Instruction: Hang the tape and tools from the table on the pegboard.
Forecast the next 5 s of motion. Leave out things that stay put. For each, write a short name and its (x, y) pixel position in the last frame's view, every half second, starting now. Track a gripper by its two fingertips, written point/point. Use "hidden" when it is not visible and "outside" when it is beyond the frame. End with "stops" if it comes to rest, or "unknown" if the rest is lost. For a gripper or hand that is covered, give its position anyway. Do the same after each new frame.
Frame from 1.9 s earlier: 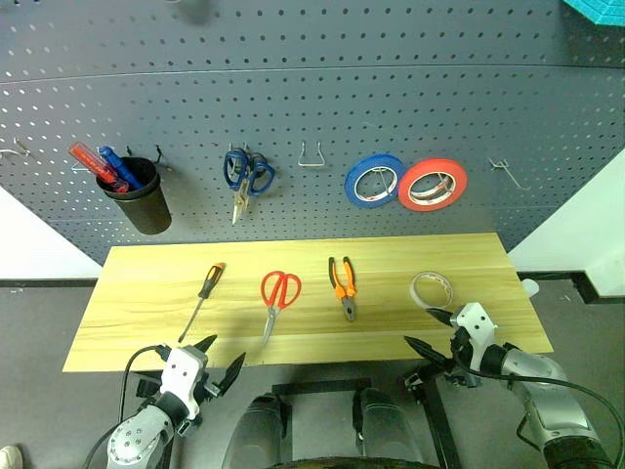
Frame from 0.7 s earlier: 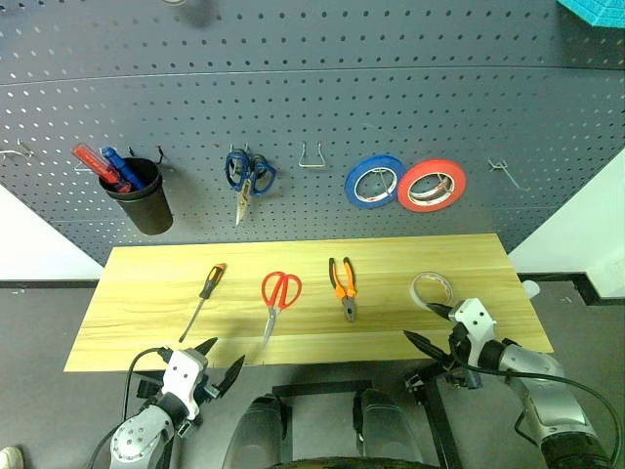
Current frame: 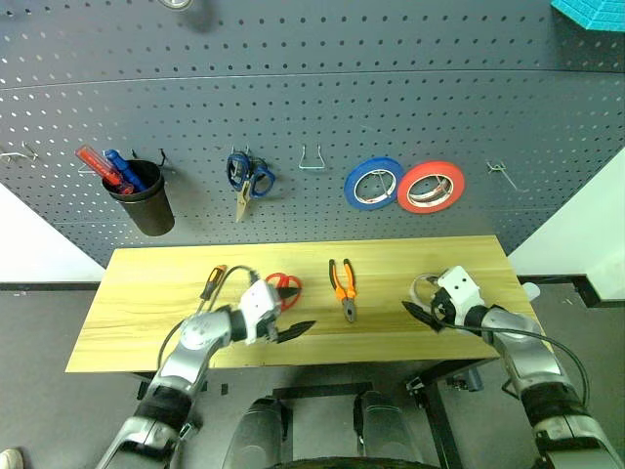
white tape roll: (432, 292) (421, 287) (422, 288) (470, 245) (491, 185) (479, 191) (473, 183) stops
black and orange screwdriver: (204, 300) (193, 307) stops
left gripper: (301, 289)/(316, 321) (325, 291)/(336, 325) (311, 293)/(324, 325) (299, 292)/(316, 323) (295, 283)/(314, 314) (293, 285)/(312, 315) (291, 278)/(311, 309) (288, 271)/(307, 302) (250, 278)/(270, 306) stops
right gripper: (426, 278)/(401, 301) (422, 284)/(405, 310) (413, 295)/(408, 304) (455, 258)/(452, 266) (472, 197)/(470, 208) (466, 192)/(461, 212) (456, 207)/(438, 243) (413, 262)/(399, 298) (379, 272)/(363, 305) (376, 269)/(360, 301) (376, 268)/(360, 301)

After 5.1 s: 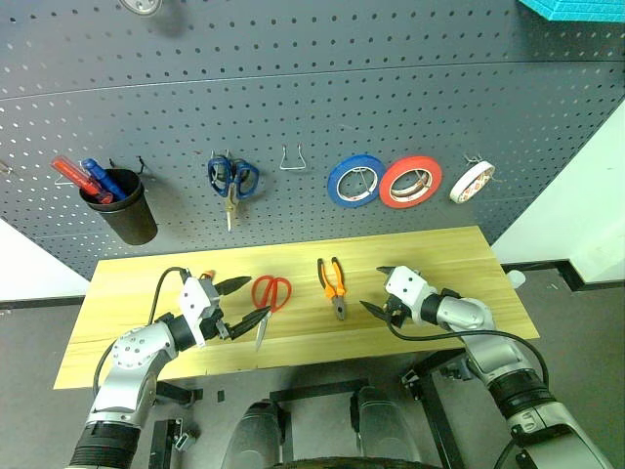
orange and black pliers: (333, 288) (333, 288) (333, 288) (333, 288) (333, 288) (332, 287) (330, 286) (329, 285) (313, 237) (286, 158) (273, 85)
left gripper: (252, 278)/(270, 306) (244, 283)/(264, 311) (239, 283)/(260, 309) (227, 280)/(247, 306) (212, 302)/(231, 329) (214, 313)/(231, 341) (217, 308)/(235, 337) (227, 295)/(246, 325) (203, 259)/(229, 285) (157, 208)/(194, 228) (150, 210)/(187, 229)
right gripper: (376, 268)/(359, 301) (376, 268)/(359, 301) (375, 268)/(359, 300) (370, 268)/(353, 300) (345, 269)/(326, 297) (332, 271)/(315, 291) (335, 281)/(315, 293) (335, 283)/(319, 291) (322, 235)/(305, 249) (300, 153)/(280, 180) (295, 86)/(265, 111)

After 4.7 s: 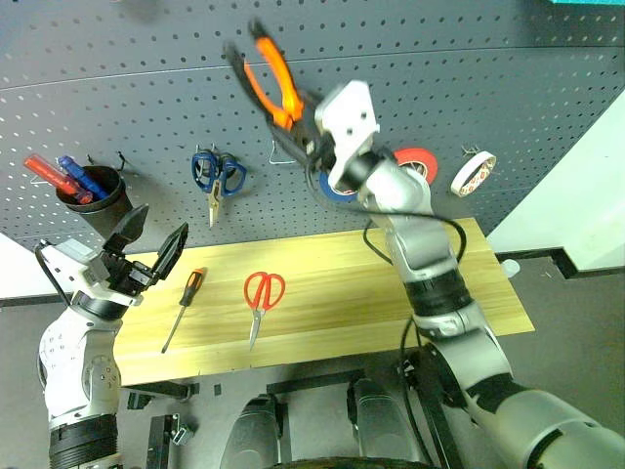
white tape roll: (474, 174) (477, 172) (481, 169) (485, 167) (490, 167) (495, 167) stops
orange and black pliers: (273, 90) (273, 82) (273, 73) (276, 74) (284, 95) (292, 115) (296, 127) stops
red-handled scissors: (261, 305) (261, 302) (262, 300) (263, 298) (265, 296) (267, 294) (267, 293) (267, 293) (267, 294) (260, 295) (249, 289)
black and orange screwdriver: (185, 306) (185, 303) (185, 300) (186, 297) (188, 295) stops
left gripper: (148, 204)/(186, 223) (150, 214)/(187, 233) (152, 225)/(188, 244) (157, 232)/(193, 250) (171, 253)/(208, 264) (184, 274)/(223, 277) (211, 294)/(249, 294) (242, 305)/(274, 305) (250, 304)/(269, 303) (251, 303)/(257, 304) (239, 298)/(246, 300)
right gripper: (296, 90)/(268, 118) (294, 84)/(263, 107) (293, 77)/(258, 95) (298, 85)/(262, 103) (318, 136)/(289, 168) (338, 186)/(316, 233) (362, 238)/(348, 291) (386, 271)/(376, 319) (391, 266)/(379, 312) (388, 255)/(373, 299) (384, 251)/(368, 295)

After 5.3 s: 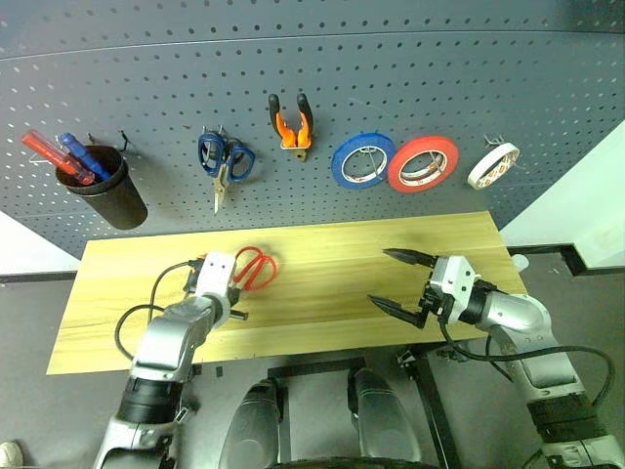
white tape roll: (493, 166) (496, 169) (493, 171) (491, 171) (492, 172) (492, 172) (486, 170) (481, 168) (487, 171) stops
red-handled scissors: (242, 280) (211, 244) (174, 187) (190, 182) (202, 183) (213, 176) (214, 177) (205, 181) (215, 178) (222, 178) (214, 180)
black and orange screwdriver: (187, 292) (192, 290) (192, 291) (191, 291) (191, 291) (192, 291) (188, 293) (185, 295) (157, 261) (46, 117) (36, 83)
left gripper: (230, 290)/(238, 292) (206, 253)/(214, 256) (177, 200)/(185, 204) (188, 195)/(196, 199) (177, 238)/(199, 240) (163, 288)/(195, 291) (170, 288)/(192, 289) (179, 287)/(190, 288) (155, 257)/(164, 261) (30, 83)/(47, 104) (3, 46)/(18, 59)
right gripper: (382, 250)/(367, 295) (356, 208)/(342, 262) (352, 208)/(339, 263) (351, 210)/(338, 265) (352, 219)/(338, 272) (353, 235)/(340, 287) (362, 260)/(351, 310) (368, 279)/(359, 328) (359, 203)/(346, 258) (355, 174)/(345, 230) (356, 175)/(345, 229)

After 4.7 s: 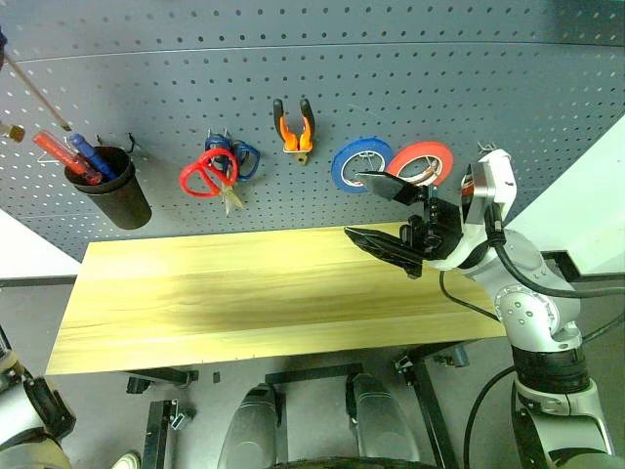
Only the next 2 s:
black and orange screwdriver: (5, 54) (57, 103) (109, 151) (125, 166) (132, 173)
left gripper: (0, 27)/(3, 41) (5, 58)/(28, 71) (11, 90)/(53, 101) (96, 190)/(135, 206) (182, 319)/(212, 331)
right gripper: (353, 174)/(344, 229) (358, 176)/(346, 229) (362, 177)/(349, 229) (391, 219)/(375, 261) (433, 278)/(412, 311)

